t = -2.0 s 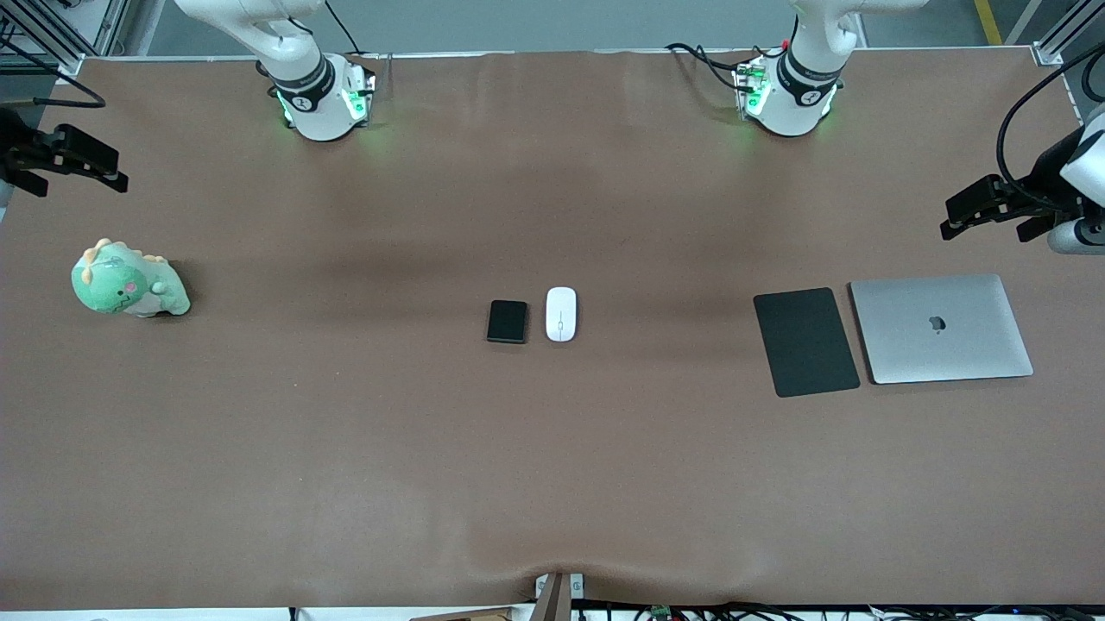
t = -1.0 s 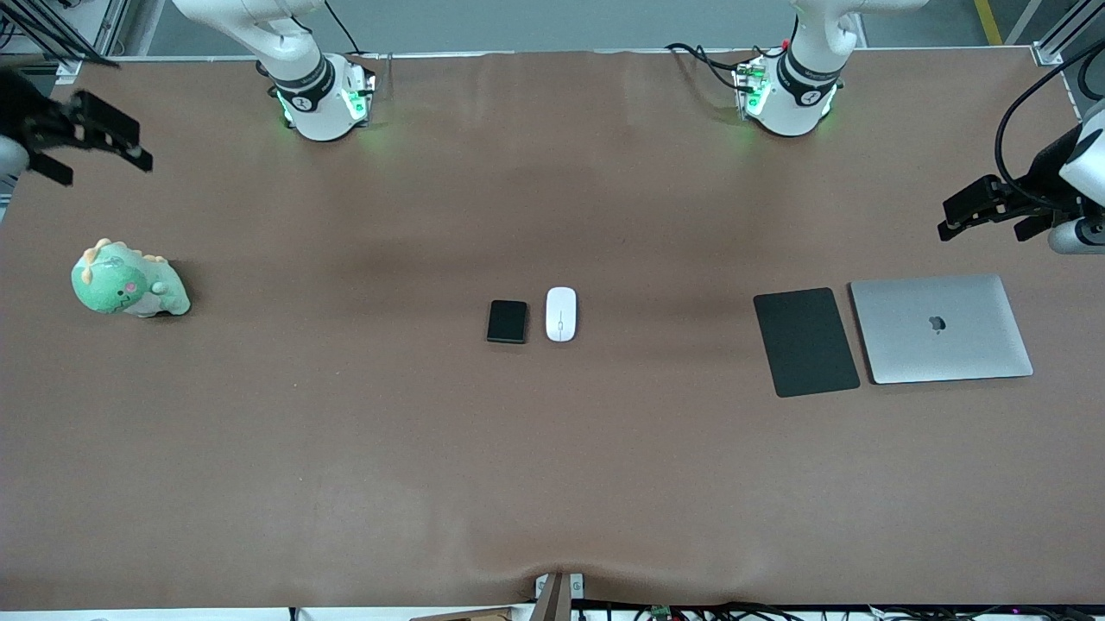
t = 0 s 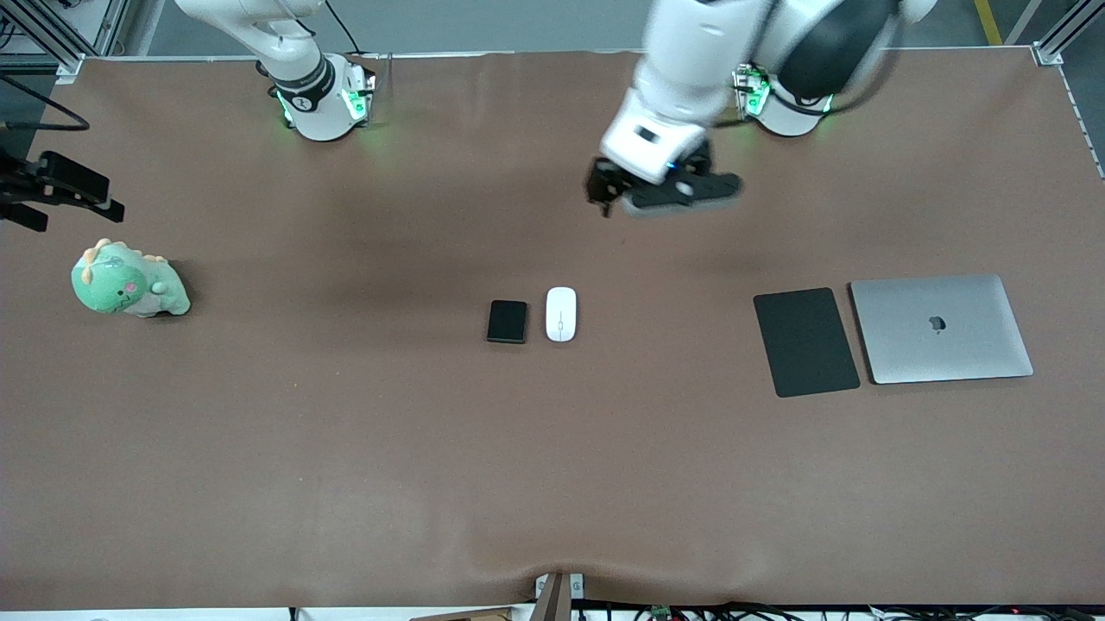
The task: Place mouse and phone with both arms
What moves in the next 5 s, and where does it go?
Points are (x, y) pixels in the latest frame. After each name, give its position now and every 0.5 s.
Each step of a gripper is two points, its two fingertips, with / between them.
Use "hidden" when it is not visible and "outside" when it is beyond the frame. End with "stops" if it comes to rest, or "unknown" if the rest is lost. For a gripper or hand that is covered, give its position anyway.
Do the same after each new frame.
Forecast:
white computer mouse: (561, 314) (561, 314) (561, 314) (561, 314) (561, 314) (561, 314) (561, 320) (613, 309) hidden (844, 305) (814, 322)
robot's left gripper: (597, 209)/(659, 202) (526, 183)/(584, 178) (541, 251)/(590, 249) (543, 285)/(589, 286) (537, 303)/(581, 304) (539, 310)/(579, 311) (542, 319)/(570, 319) (605, 302)/(640, 299) (771, 303)/(808, 297) (841, 302)/(875, 298) (796, 324)/(825, 323)
robot's right gripper: (53, 227)/(123, 217) (94, 253)/(161, 243) (94, 255)/(160, 245) (128, 280)/(189, 272) (200, 288)/(260, 285) (243, 295)/(300, 295) (284, 299)/(340, 302) (334, 309)/(388, 313) (394, 313)/(446, 320) (439, 314)/(488, 322) (469, 317)/(515, 327)

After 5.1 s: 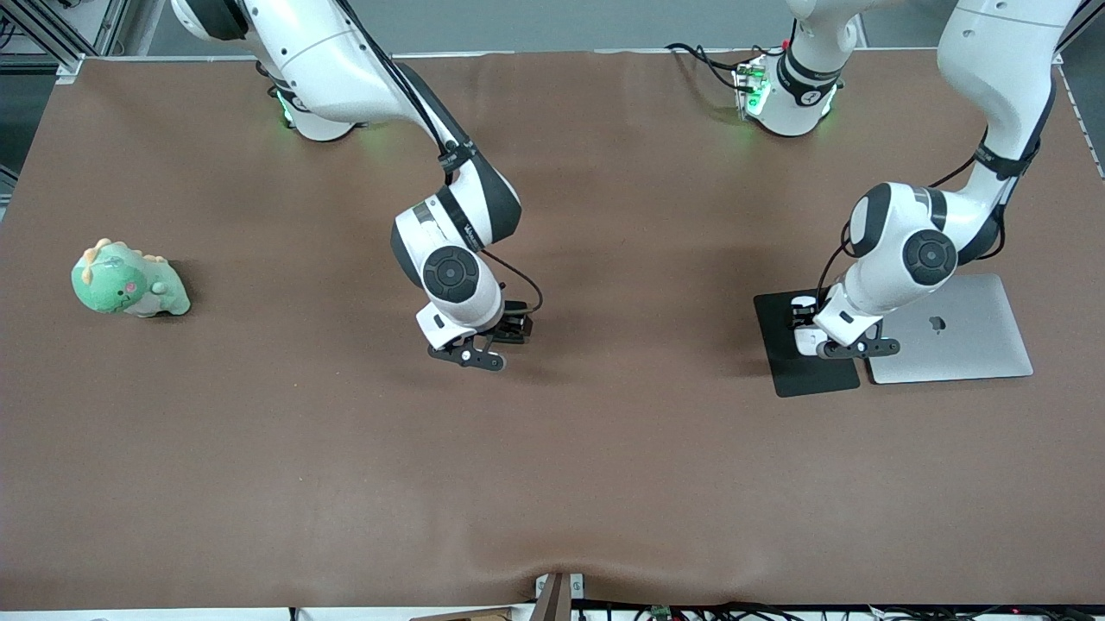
white computer mouse: (806, 326) (807, 339) (808, 347) stops
black folded phone: (508, 321) (508, 321) (508, 321) (508, 321) (501, 323) (462, 336) (423, 349) (378, 339) (339, 331) (303, 324) (272, 318)
robot's left gripper: (792, 327)/(821, 326) (795, 340)/(824, 340) (794, 356)/(836, 356) (842, 357)/(894, 354) (901, 297)/(962, 294) (924, 252)/(991, 250) (907, 243)/(976, 243) (922, 243)/(991, 243) stops
robot's right gripper: (471, 321)/(516, 330) (479, 321)/(523, 329) (489, 313)/(531, 321) (490, 311)/(532, 319) (488, 318)/(523, 325) (461, 332)/(495, 343) (409, 337)/(444, 350) (367, 327)/(403, 336) (312, 321)/(349, 327) (279, 315)/(315, 319) (258, 308)/(294, 311)

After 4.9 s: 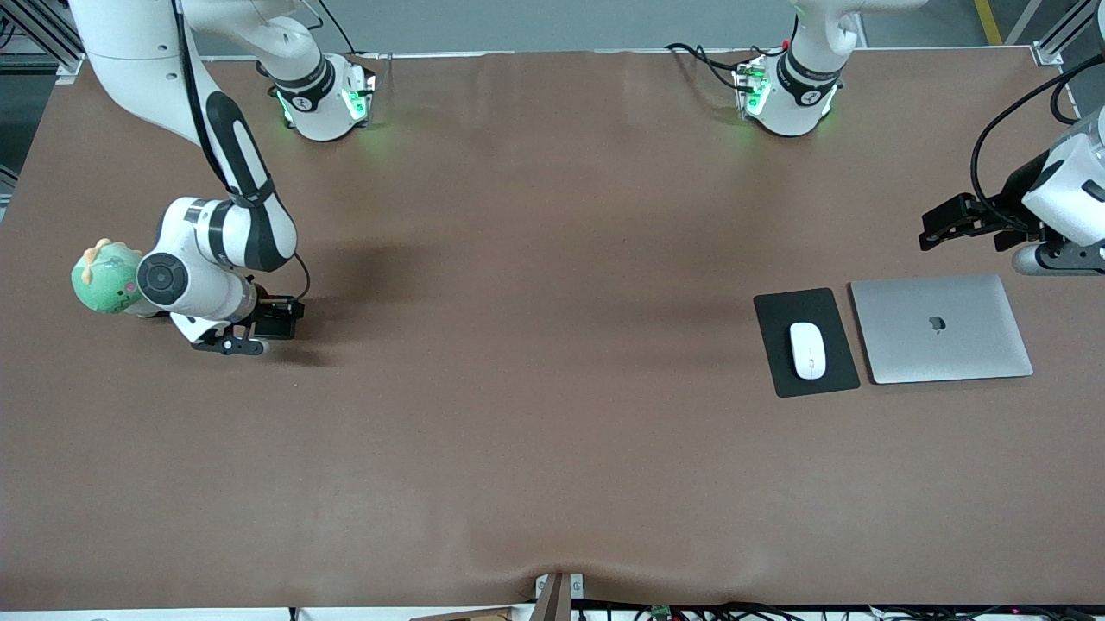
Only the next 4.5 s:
robot's right gripper: (259, 309)/(295, 312) (245, 307)/(281, 309) (244, 305)/(281, 308) (236, 312)/(280, 314) (202, 324)/(251, 326) (146, 308)/(203, 308) (99, 275)/(162, 273) (35, 217)/(103, 212) outside/(65, 154) outside/(65, 145)

